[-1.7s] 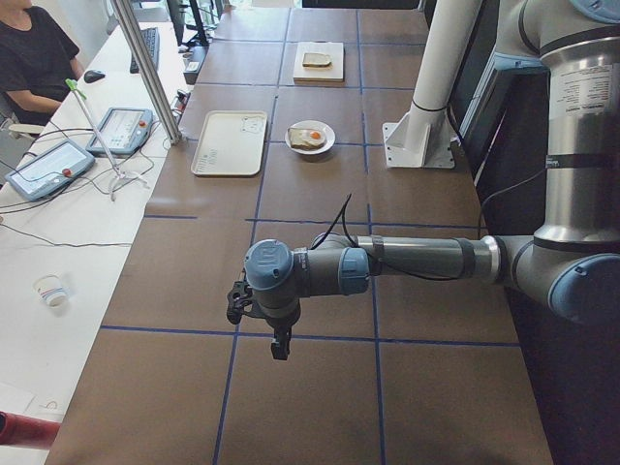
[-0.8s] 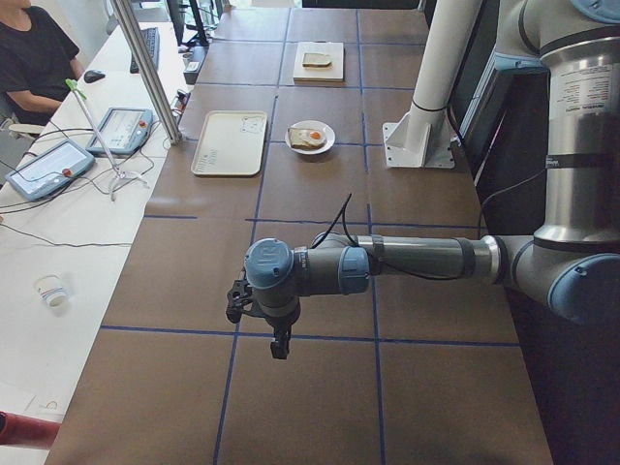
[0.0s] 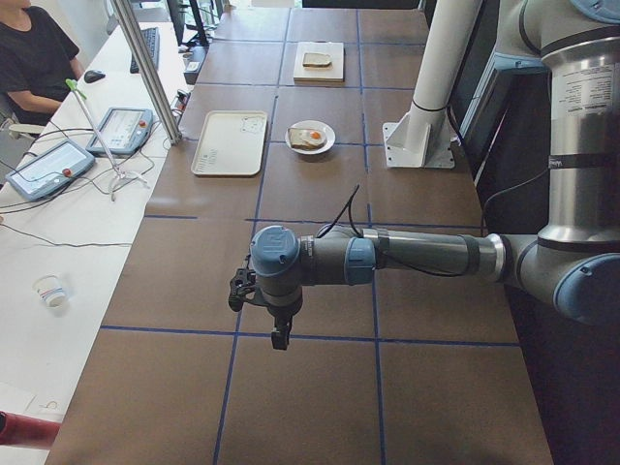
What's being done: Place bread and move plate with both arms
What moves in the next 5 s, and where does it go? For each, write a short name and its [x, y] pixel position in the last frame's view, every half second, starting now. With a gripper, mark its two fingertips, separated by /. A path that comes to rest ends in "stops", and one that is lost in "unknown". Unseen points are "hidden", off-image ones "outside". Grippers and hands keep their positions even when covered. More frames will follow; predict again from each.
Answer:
robot's right gripper: [312, 6]/[312, 0] [311, 9]/[312, 4] [309, 23]/[310, 18] [313, 43]/[315, 37] [316, 54]/[318, 48] [318, 57]/[319, 51] [319, 60]/[320, 53] [319, 60]/[320, 54] [319, 61]/[319, 55] stops

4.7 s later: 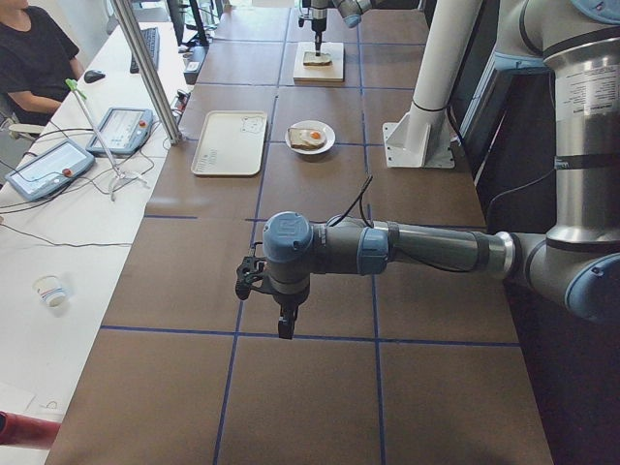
plain bread slice: [318, 59] [317, 59] [310, 56] [303, 52] [302, 71] [302, 92] [303, 110] [305, 128] stops
robot's right gripper: [319, 61]/[319, 59] [319, 60]/[319, 59] [317, 55]/[317, 55] [307, 49]/[307, 49] [299, 59]/[299, 59] [308, 93]/[308, 93] [310, 118]/[310, 118] [308, 124]/[308, 124] [309, 127]/[309, 127] [309, 128]/[309, 128] [300, 120]/[302, 119]

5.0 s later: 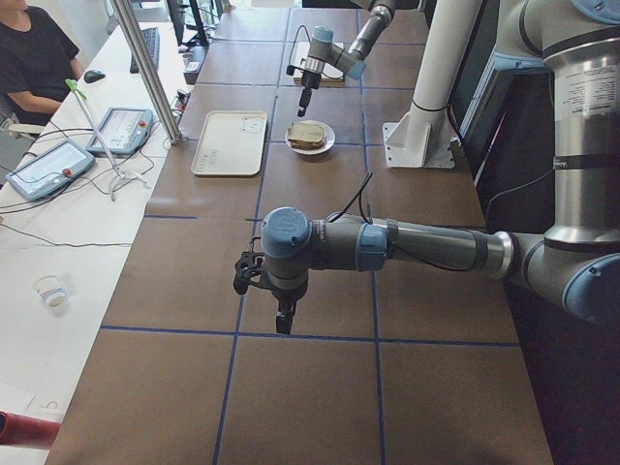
robot's left gripper: [287, 327]/[294, 291] [277, 284]/[282, 250] [275, 237]/[277, 207] [273, 209]/[273, 181] [275, 194]/[271, 168] [291, 175]/[286, 155] [306, 161]/[303, 150] [314, 155]/[312, 144] stops
robot's right gripper: [300, 120]/[302, 119] [288, 105]/[292, 103] [289, 85]/[290, 77] [293, 64]/[291, 52] [293, 45]/[289, 33] [295, 32]/[291, 23] stops

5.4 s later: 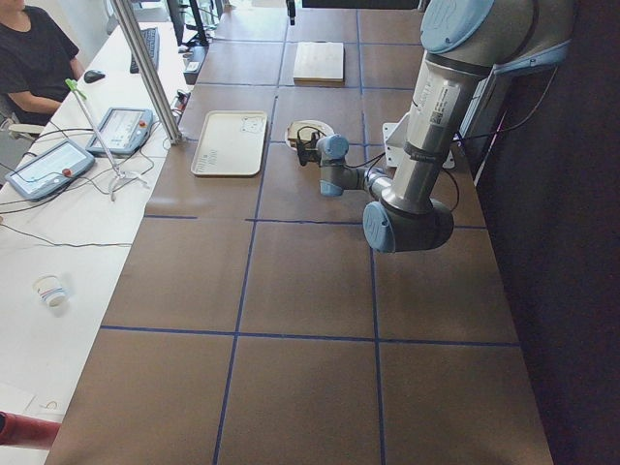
plain bread slice: [305, 132] [299, 123] [292, 115] [275, 115] [248, 125] [227, 133] stops
round white plate: [309, 137] [302, 127] [295, 118] [278, 118] [252, 129] [232, 137] stops
toast with fried egg: [306, 138] [300, 129] [293, 120] [276, 120] [249, 131] [229, 139] stops
robot's left gripper: [315, 154]/[314, 148] [314, 146]/[313, 145] [308, 132]/[308, 131] [287, 121]/[287, 120] [257, 130]/[257, 129] [245, 147]/[245, 146] [245, 147]/[242, 142] [249, 159]/[239, 141] [247, 170]/[236, 148] [238, 229]/[234, 202] [236, 300]/[243, 270]
robot's right gripper: [294, 29]/[291, 21] [292, 26]/[290, 17] [294, 24]/[292, 16] [294, 21]/[294, 13] [300, 15]/[298, 7] [307, 10]/[304, 2] [308, 9]/[304, 1] [308, 9]/[305, 1] [308, 10]/[305, 3] [309, 9]/[306, 1] [317, 8]/[315, 1]

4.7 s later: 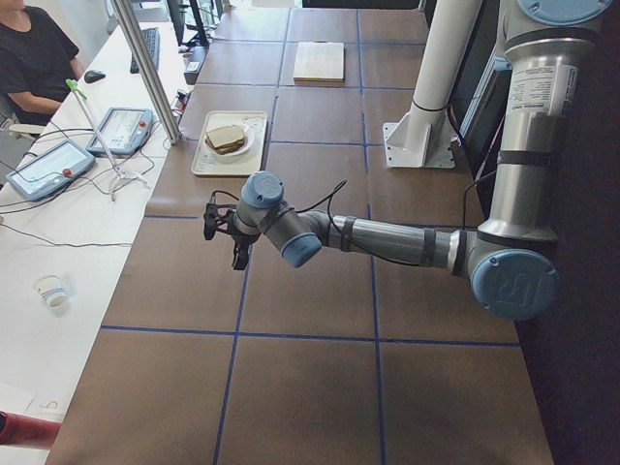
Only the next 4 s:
robot's left gripper: [236, 265]/[237, 236] [243, 326]/[253, 294] [272, 342]/[280, 308] [281, 343]/[291, 309] [284, 348]/[294, 313] [279, 352]/[289, 317] stops

